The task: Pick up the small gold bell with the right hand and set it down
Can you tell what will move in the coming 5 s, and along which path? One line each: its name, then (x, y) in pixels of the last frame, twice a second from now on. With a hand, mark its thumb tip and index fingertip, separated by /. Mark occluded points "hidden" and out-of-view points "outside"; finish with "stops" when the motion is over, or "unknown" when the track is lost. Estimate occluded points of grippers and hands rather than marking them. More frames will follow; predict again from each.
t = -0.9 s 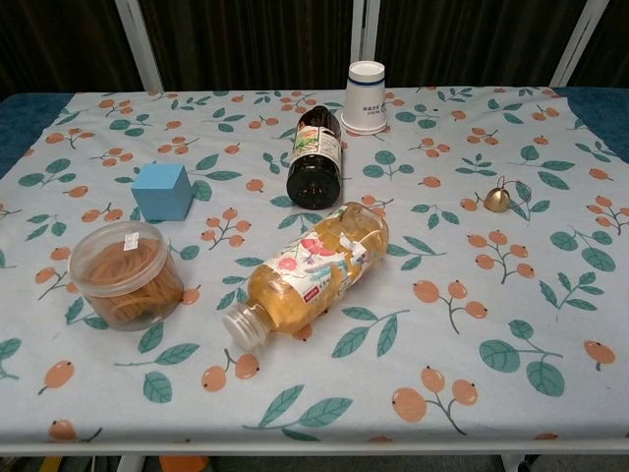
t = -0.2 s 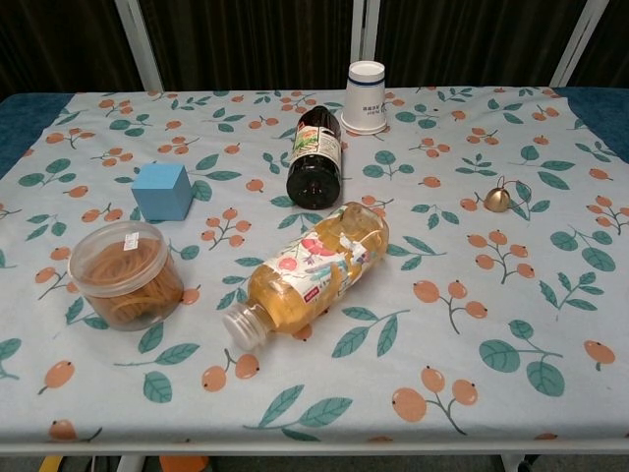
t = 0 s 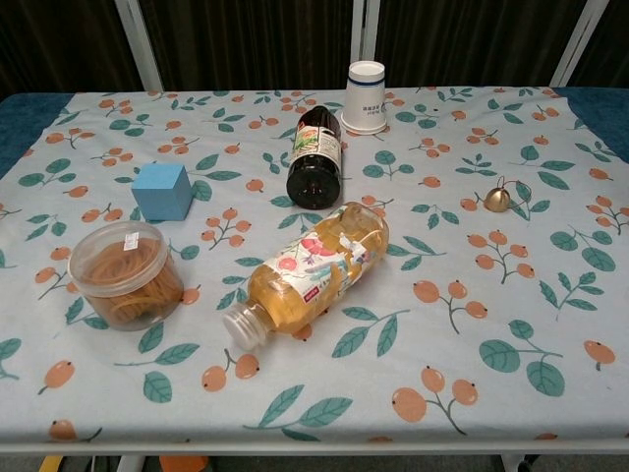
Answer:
small gold bell: (497, 200) (497, 200) (497, 200) (497, 200) (497, 200) (497, 200) (497, 200) (497, 200) (498, 198) (502, 173) (526, 133)
five-fingered robot hand: outside (569, 192)/(508, 108) (534, 193)/(479, 130) (519, 197)/(476, 154) (512, 198)/(483, 172) (510, 196)/(490, 180) (507, 193)/(497, 184) (506, 191)/(500, 185) (507, 188)/(502, 184) (513, 161)/(508, 156) (538, 120)/(533, 116)

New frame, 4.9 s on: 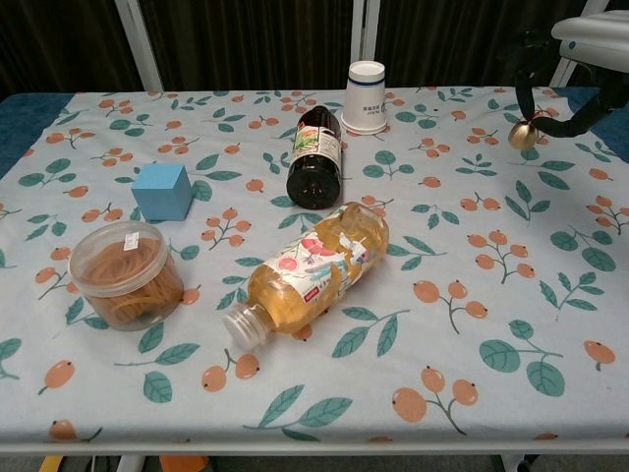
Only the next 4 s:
small gold bell: (523, 136) (541, 123) (542, 137) (551, 155) (526, 191) (518, 199) (520, 203) stops
five-fingered robot hand: (534, 122)/(529, 118) (557, 112)/(552, 108) (556, 126)/(551, 121) (553, 147)/(548, 141) (535, 179)/(530, 174) (528, 187)/(523, 183) (528, 193)/(522, 188) (538, 197)/(522, 185) (595, 178)/(547, 86)

